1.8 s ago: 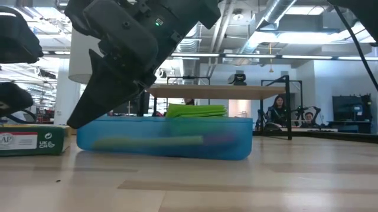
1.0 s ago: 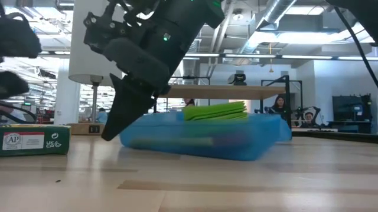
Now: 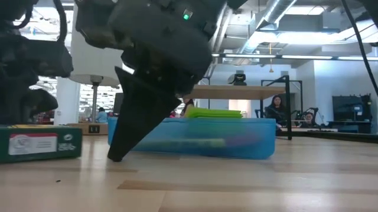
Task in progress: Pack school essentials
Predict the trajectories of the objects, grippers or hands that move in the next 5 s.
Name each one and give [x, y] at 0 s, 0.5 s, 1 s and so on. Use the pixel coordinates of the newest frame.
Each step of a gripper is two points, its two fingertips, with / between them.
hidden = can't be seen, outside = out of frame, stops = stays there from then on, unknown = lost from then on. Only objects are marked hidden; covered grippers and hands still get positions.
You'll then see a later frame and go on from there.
green and yellow crayon box: [34, 143] [42, 146] [52, 140] [78, 103] [139, 82] [157, 96] [174, 103] [183, 115] [185, 120] stops
robot's left gripper: [16, 146]/[16, 146] outside outside [41, 116]/[41, 116] [118, 93]/[118, 93] [138, 95]/[138, 95] [146, 116]/[146, 116] [148, 113]/[148, 113] [147, 81]/[147, 81] [148, 82]/[148, 82] [148, 124]/[148, 124]
robot's right gripper: [114, 159]/[114, 158] [74, 146]/[75, 146] [83, 148]/[84, 148] [109, 105]/[110, 106] [153, 82]/[153, 83] [187, 100]/[188, 100] [201, 97]/[201, 97] [222, 102]/[222, 102] [240, 72]/[240, 72] [265, 90]/[265, 90] [278, 133]/[279, 133]

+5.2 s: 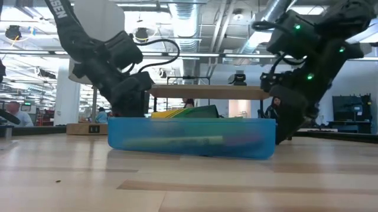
translucent blue pencil case: [191, 138] [187, 137] [186, 124] [184, 111] [184, 100] [184, 107] [186, 130] [187, 132] [194, 130] [188, 129] [188, 129]
green and yellow crayon box: [185, 120] [180, 120] [179, 120] [178, 120] [177, 120] [177, 120] [177, 122] [178, 124] [185, 124] [180, 123] [180, 123]
robot's left gripper: [150, 131]/[150, 131] [151, 133]/[151, 133] [155, 124]/[155, 124] [156, 94]/[156, 94] [148, 85]/[148, 85] [135, 66]/[135, 66] [117, 102]/[117, 102] [128, 119]/[128, 119] [148, 108]/[148, 108] outside outside
robot's right gripper: [272, 144]/[272, 144] [251, 131]/[251, 131] [243, 123]/[243, 123] [237, 117]/[237, 117] [222, 82]/[222, 82] [223, 76]/[223, 77] [227, 100]/[227, 101] [228, 132]/[228, 132] [217, 98]/[217, 99] [226, 2]/[226, 3] outside

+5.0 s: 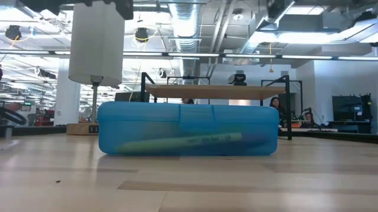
robot's left gripper: outside [124, 4]/[124, 4] [96, 16]/[96, 16] [96, 47]/[96, 47] [95, 48]/[95, 48] [94, 48]/[94, 48] [93, 47]/[93, 47] [94, 47]/[94, 47] [98, 53]/[98, 53] stops
robot's right gripper: outside [286, 3]/[285, 3] [305, 21]/[304, 22] [311, 60]/[310, 61] [305, 75]/[305, 75] [304, 73]/[303, 73] [304, 48]/[303, 49] stops

